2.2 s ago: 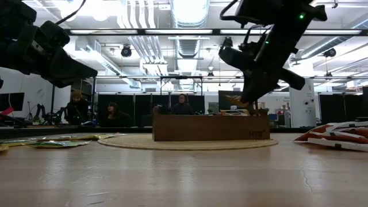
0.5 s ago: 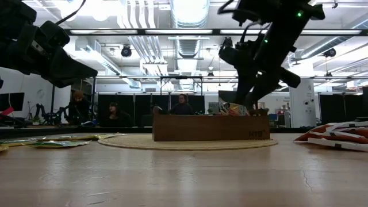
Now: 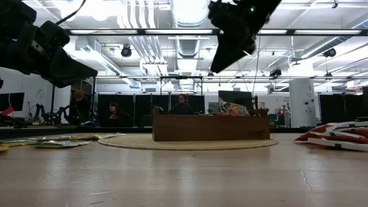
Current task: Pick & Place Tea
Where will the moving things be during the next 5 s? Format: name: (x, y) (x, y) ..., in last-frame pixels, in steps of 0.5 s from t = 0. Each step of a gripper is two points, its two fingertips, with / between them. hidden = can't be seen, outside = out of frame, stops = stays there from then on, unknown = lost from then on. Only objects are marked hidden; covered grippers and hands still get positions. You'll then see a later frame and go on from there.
yellow tea packet: (233, 109) (233, 109) (233, 109) (233, 109) (234, 109) (238, 110) (245, 110) (245, 108) (243, 105) (245, 107) (246, 109)
robot's right gripper: (212, 72)/(215, 72) (209, 80)/(205, 77) (217, 88)/(211, 85) (225, 98)/(218, 95) (224, 98)/(218, 96) (230, 106)/(224, 104) (237, 106)/(236, 106) (237, 103)/(237, 103) (233, 86)/(233, 86) (238, 97)/(237, 96) (247, 105)/(242, 102)

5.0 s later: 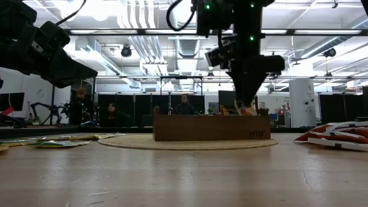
robot's right gripper: (247, 105)/(242, 102) (252, 109)/(252, 109) (247, 108)/(247, 108) (248, 109)/(247, 109) (251, 95)/(249, 93) (266, 84)/(270, 83) (310, 114)/(319, 110) (311, 128)/(324, 125) (314, 141)/(329, 139) (311, 136)/(318, 135) (303, 133)/(303, 133)

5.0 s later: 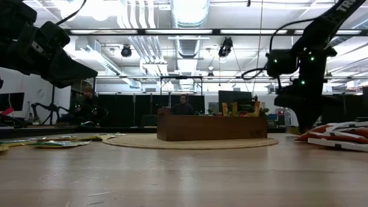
yellow tea packet: (301, 132) (283, 119) (264, 106) (250, 99) (239, 107) (238, 108) stops
robot's right gripper: (303, 133)/(303, 133) (273, 105)/(274, 105) (259, 94)/(259, 94) (250, 104)/(251, 104) (240, 111)/(241, 111) (238, 110)/(241, 111) (234, 112)/(244, 113) (231, 101)/(243, 104) (231, 85)/(241, 87) (230, 94)/(240, 96) (237, 102)/(247, 103)

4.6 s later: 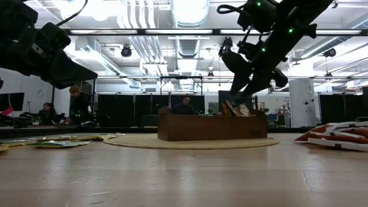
robot's right gripper: (231, 95)/(241, 97) (237, 100)/(247, 101) (236, 109)/(246, 109) (232, 96)/(242, 97) (232, 102)/(241, 103) (229, 89)/(238, 90) (233, 98)/(243, 99) (239, 107)/(249, 109) (233, 94)/(243, 96) (230, 96)/(239, 99) (221, 100)/(228, 102)

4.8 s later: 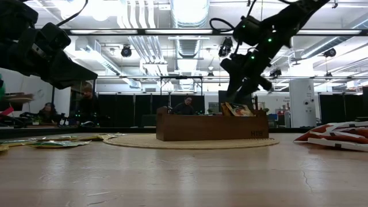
robot's right gripper: (226, 98)/(234, 100) (217, 112)/(223, 112) (218, 126)/(223, 125) (224, 138)/(230, 137) (224, 136)/(225, 136) (222, 129)/(222, 129) (221, 122)/(221, 122) (220, 123)/(224, 123) (222, 139)/(229, 137) (223, 139)/(227, 138) (221, 139)/(222, 139)

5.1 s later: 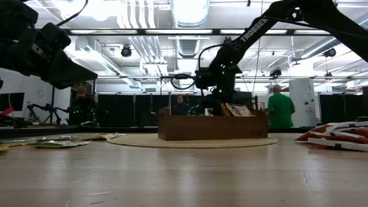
round woven placemat: (192, 140) (189, 141) (185, 142) stops
robot's right gripper: (220, 139)/(220, 139) (217, 133)/(217, 133) (219, 129)/(221, 130) (223, 133)/(228, 132) (226, 143)/(231, 141) (228, 140)/(228, 140) (225, 113)/(225, 113) (224, 114)/(225, 115) (230, 130)/(228, 127) (229, 137)/(228, 133) (229, 136)/(229, 136)

